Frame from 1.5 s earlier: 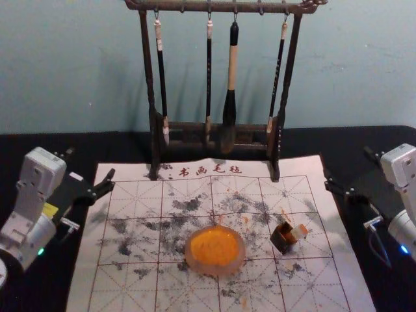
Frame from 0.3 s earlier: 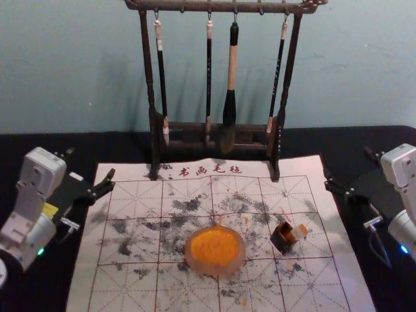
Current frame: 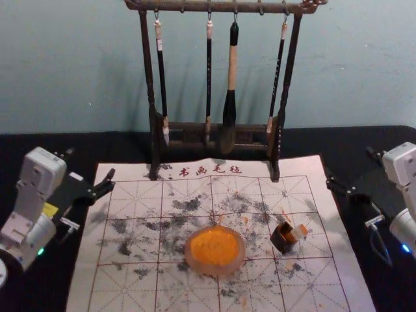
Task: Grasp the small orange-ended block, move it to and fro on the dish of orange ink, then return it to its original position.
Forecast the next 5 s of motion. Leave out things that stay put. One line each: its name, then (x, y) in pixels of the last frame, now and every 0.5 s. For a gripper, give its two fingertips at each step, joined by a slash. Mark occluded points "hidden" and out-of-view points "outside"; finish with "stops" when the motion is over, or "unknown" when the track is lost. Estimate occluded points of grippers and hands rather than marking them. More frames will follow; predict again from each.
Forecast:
robot's right gripper: (329, 168)/(367, 148) (331, 166)/(369, 143) (311, 210)/(343, 181) (298, 233)/(326, 207) (289, 240)/(316, 215) (289, 240)/(316, 216) (289, 240)/(315, 216) (294, 234)/(309, 220) (302, 230)/(306, 226) (302, 229)/(305, 227) (304, 225)/(307, 222)

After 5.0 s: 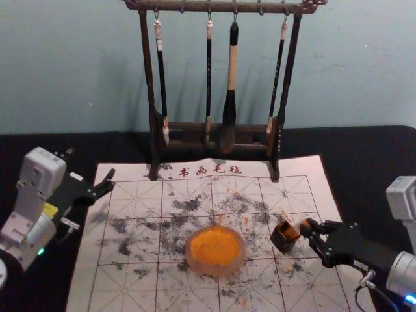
small orange-ended block: (297, 230) (286, 221) (275, 211) (263, 202) (241, 228) (235, 245) (229, 251) (225, 247) (224, 234) (231, 237) (228, 249)
robot's right gripper: (304, 225)/(307, 222) (311, 211)/(314, 208) (307, 187)/(311, 184) (271, 198)/(274, 194) (248, 223)/(249, 218) (240, 241)/(241, 236) (232, 245)/(234, 240) (226, 243)/(227, 238) (227, 230)/(228, 226) (238, 231)/(239, 227) (232, 248)/(233, 243)

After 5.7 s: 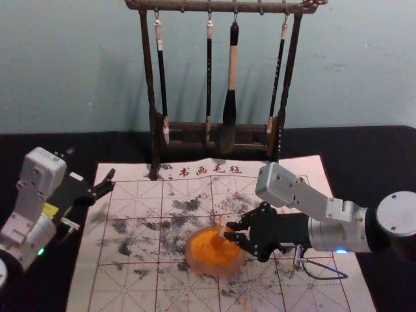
small orange-ended block: (222, 236) (235, 240) (232, 248) (232, 239) (230, 235) (227, 238) (226, 240) (229, 242) (229, 240) (239, 229) (264, 220)
robot's right gripper: (227, 232)/(228, 227) (239, 238)/(240, 233) (229, 251)/(230, 246) (227, 233)/(228, 228) (241, 237)/(242, 232) (230, 249)/(231, 244) (230, 233)/(231, 228) (237, 237)/(238, 232) (230, 241)/(231, 236) (241, 229)/(242, 224) (275, 206)/(277, 201)

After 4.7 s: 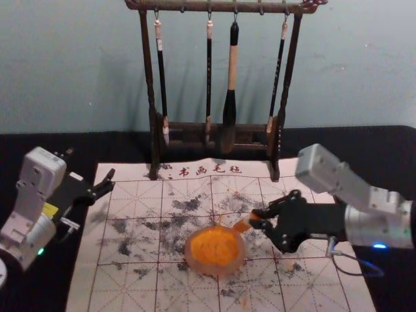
small orange-ended block: (246, 223) (275, 218) (299, 217) (299, 226) (296, 231) (293, 233) stops
robot's right gripper: (254, 218)/(255, 213) (288, 204)/(290, 199) (308, 213)/(311, 209) (308, 222)/(310, 217) (304, 226)/(306, 222) (298, 230)/(300, 226) (294, 231)/(296, 226) (294, 230)/(296, 225) (294, 230)/(296, 225) (288, 238)/(297, 217) (285, 246)/(301, 210)

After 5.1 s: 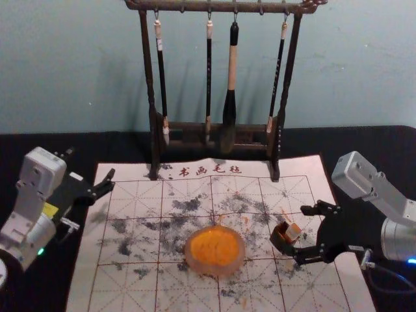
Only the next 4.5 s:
robot's right gripper: (285, 245)/(302, 207) (293, 170)/(327, 142) (346, 179)/(390, 166) (351, 188)/(395, 176) stops

